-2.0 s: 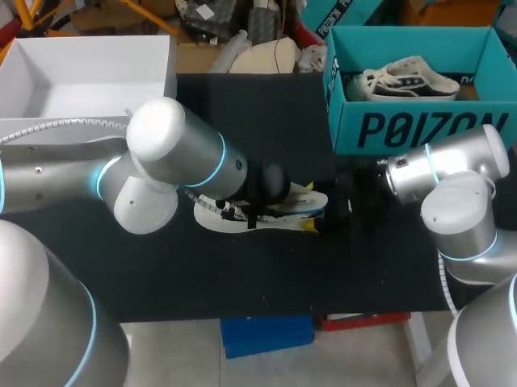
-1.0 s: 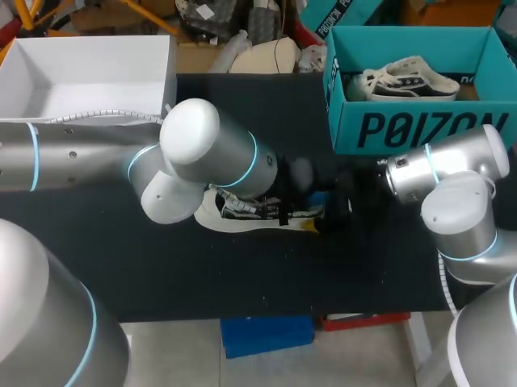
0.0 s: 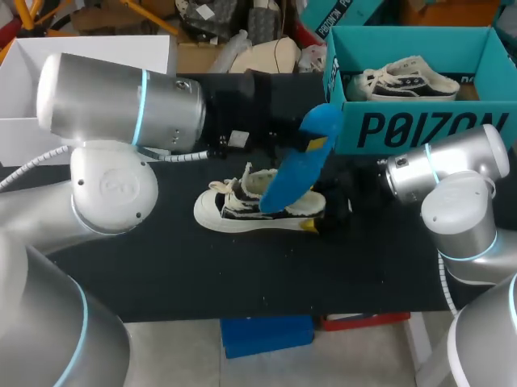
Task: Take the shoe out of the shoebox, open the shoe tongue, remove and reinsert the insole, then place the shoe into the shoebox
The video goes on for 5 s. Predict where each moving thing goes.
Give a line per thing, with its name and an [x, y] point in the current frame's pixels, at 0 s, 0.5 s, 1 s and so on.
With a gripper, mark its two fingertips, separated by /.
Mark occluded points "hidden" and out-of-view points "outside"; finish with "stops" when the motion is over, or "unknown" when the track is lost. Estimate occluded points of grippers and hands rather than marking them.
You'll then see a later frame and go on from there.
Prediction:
blue and white insole: [301, 160] [286, 153] [289, 153] [309, 133] [315, 127] [317, 125] stops
robot's left gripper: [324, 138]/[325, 142] [302, 118]/[303, 120] [299, 115]/[299, 116] [319, 81]/[319, 82] [335, 67]/[335, 67] [332, 64]/[332, 64] stops
robot's right gripper: [300, 226]/[300, 199] [300, 226]/[300, 199] [300, 226]/[300, 199] [300, 226]/[300, 199] [300, 226]/[300, 199] [301, 230]/[302, 200] [313, 226]/[312, 198] [312, 221]/[312, 191] [307, 222]/[307, 192] [301, 223]/[301, 193] [306, 222]/[305, 192]

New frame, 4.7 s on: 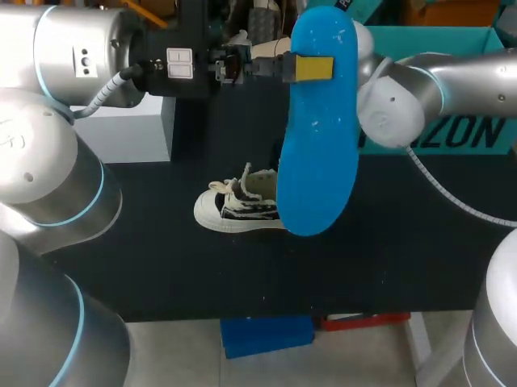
robot's right gripper: [304, 220]/[303, 191] [308, 222]/[308, 191] [305, 212]/[304, 180] [308, 208]/[306, 175] [311, 218]/[309, 186] [319, 223]/[318, 192] [322, 196]/[319, 165] [298, 191]/[293, 163] [276, 188]/[272, 166] [265, 200]/[262, 185] [261, 196]/[261, 195]

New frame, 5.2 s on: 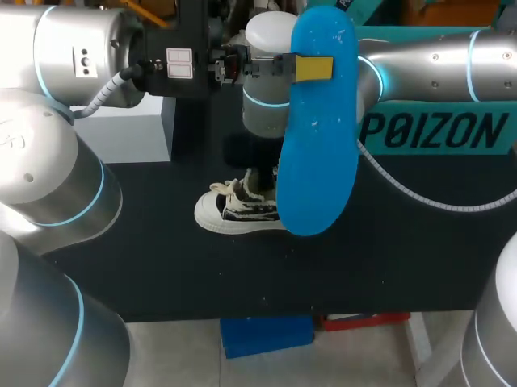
black and white canvas sneaker: [261, 206] [271, 198] [274, 168] [271, 154] [265, 155] [260, 170] [264, 180] stops
robot's right gripper: [262, 196]/[262, 195] [273, 188]/[273, 187] [288, 154]/[289, 153] [293, 144]/[293, 143] [286, 149]/[287, 148] [280, 168]/[281, 168] [282, 178]/[292, 178] [258, 156]/[298, 157] [274, 146]/[314, 155] [283, 123]/[315, 145] [285, 119]/[306, 147]

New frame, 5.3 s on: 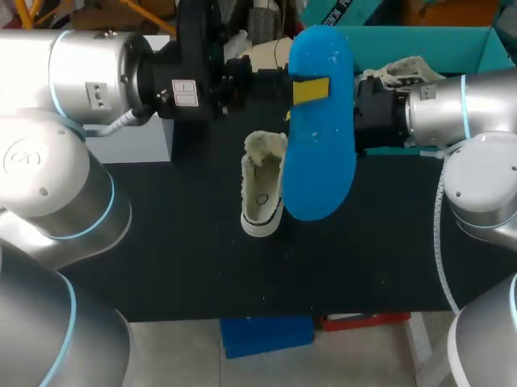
blue and white insole: [320, 124] [312, 158] [313, 185] [287, 211] [273, 223] [259, 231] [256, 220] [258, 192] [260, 182] [262, 186] [264, 178]
robot's left gripper: [328, 85]/[327, 88] [317, 121]/[317, 124] [322, 160]/[321, 165] [290, 213]/[288, 219] [282, 214]/[281, 220] [273, 227]/[272, 233] [256, 241]/[255, 245] [262, 222]/[261, 224] [264, 217]/[264, 218] [266, 222]/[266, 224] [271, 213]/[271, 216]

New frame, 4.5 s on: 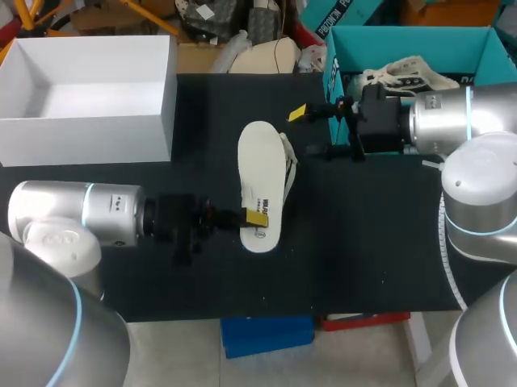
blue and white insole: [262, 186] [264, 178] [262, 169] [261, 165] [261, 165] [261, 165] [261, 165] [260, 169] [260, 159] [260, 168] [260, 171]
robot's left gripper: [266, 222]/[266, 224] [271, 213]/[271, 216] [265, 196]/[265, 199] [265, 195]/[264, 198] [264, 195]/[264, 198] [265, 195]/[264, 198] [265, 195]/[264, 198] [264, 196]/[264, 198] [264, 184]/[263, 190] [246, 185]/[229, 192] [252, 175]/[222, 172]
robot's right gripper: [290, 119]/[303, 149] [290, 119]/[303, 149] [290, 119]/[303, 149] [284, 134]/[289, 159] [272, 147]/[274, 160] [263, 153]/[264, 162] [260, 156]/[262, 166] [254, 164]/[255, 170] [255, 168]/[255, 169] stops

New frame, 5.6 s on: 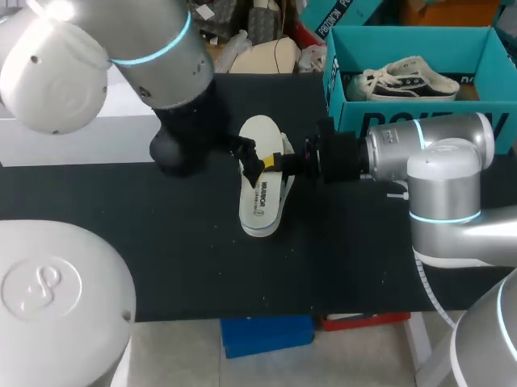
robot's left gripper: [256, 184]/[213, 171] [265, 181]/[213, 174] [269, 186]/[217, 177] [275, 188]/[223, 189] [273, 174]/[223, 175] [271, 130]/[224, 133] [269, 104]/[224, 108] [280, 107]/[235, 112] [279, 152]/[228, 154] [277, 195]/[225, 196] [254, 199]/[211, 203]

